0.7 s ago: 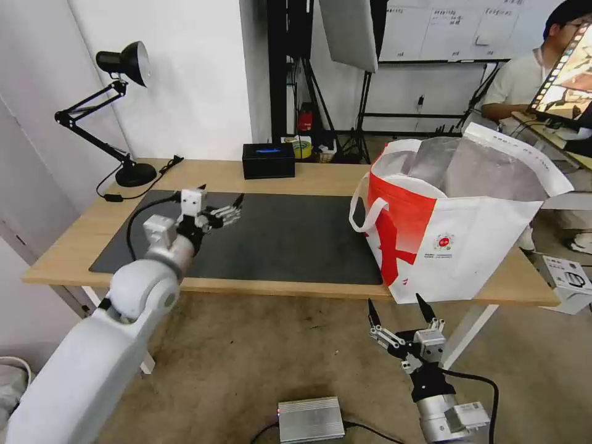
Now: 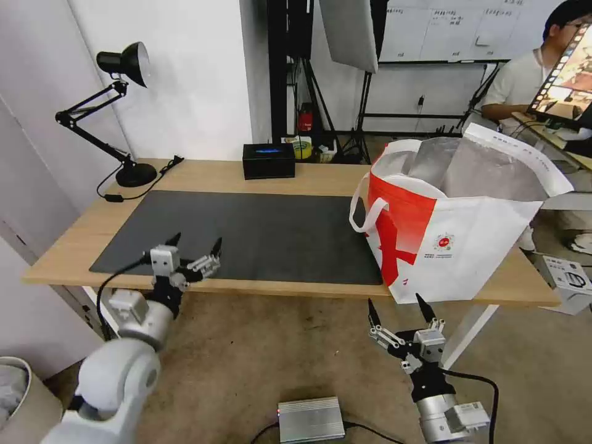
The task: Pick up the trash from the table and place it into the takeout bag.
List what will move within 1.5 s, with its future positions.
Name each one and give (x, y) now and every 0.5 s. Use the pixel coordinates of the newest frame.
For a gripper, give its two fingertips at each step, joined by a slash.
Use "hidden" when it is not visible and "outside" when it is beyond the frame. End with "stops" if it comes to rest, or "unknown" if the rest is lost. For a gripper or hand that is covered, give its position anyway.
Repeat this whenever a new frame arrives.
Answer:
robot's left gripper: (178, 237)/(221, 241) (168, 269)/(212, 273) (170, 274)/(215, 279) (167, 276)/(212, 282)

